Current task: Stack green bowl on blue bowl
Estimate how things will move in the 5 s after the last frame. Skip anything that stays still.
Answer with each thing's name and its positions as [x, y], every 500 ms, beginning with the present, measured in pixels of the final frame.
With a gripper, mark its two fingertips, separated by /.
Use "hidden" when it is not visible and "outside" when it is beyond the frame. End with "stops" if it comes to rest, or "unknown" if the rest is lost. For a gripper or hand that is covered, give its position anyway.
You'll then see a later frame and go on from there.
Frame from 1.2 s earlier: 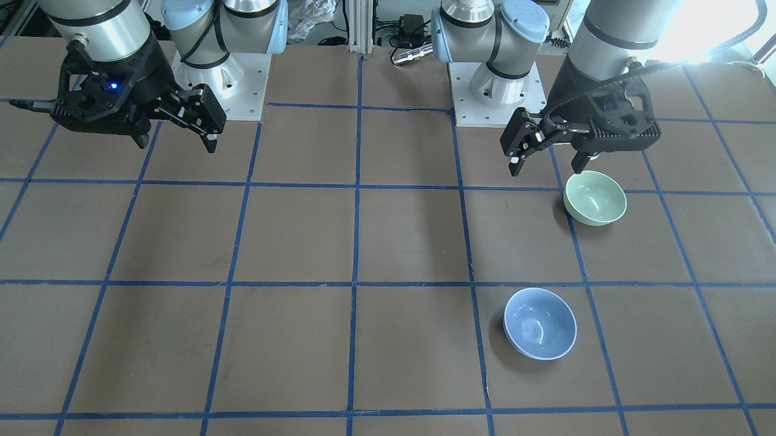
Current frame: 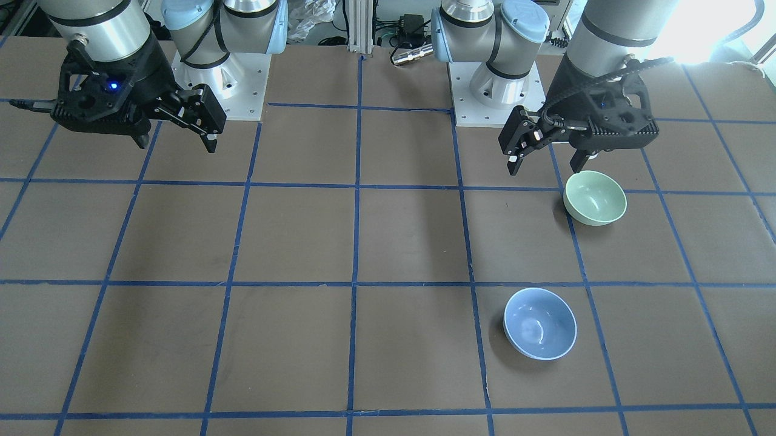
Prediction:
green bowl: [595, 199] [595, 199] [595, 199] [595, 199] [595, 199] [595, 199] [598, 200] [612, 209] [621, 227] [620, 271] [594, 297]
robot's left gripper: [569, 170]/[512, 172] [572, 170]/[514, 170] [631, 178]/[577, 175] [661, 183]/[618, 180] [646, 188]/[612, 187] [633, 198]/[603, 197] [622, 200]/[605, 199] [619, 204]/[618, 203] [654, 222]/[653, 222] [653, 270]/[651, 270] [620, 304]/[618, 304]

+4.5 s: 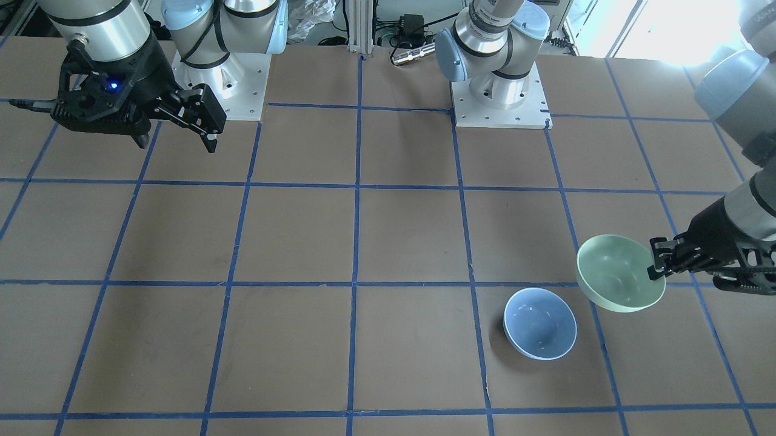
green bowl: [620, 274] [592, 299] [568, 316] [552, 319] [543, 321] stops
robot's left gripper: [652, 274]/[650, 273] [616, 306]/[614, 306] [590, 317]/[588, 317] [577, 313]/[575, 313] [584, 313]/[570, 313] [586, 306]/[552, 305] [553, 254]/[503, 250] [553, 175]/[494, 171] [561, 153]/[501, 149] [569, 149]/[508, 147] [568, 149]/[507, 146]

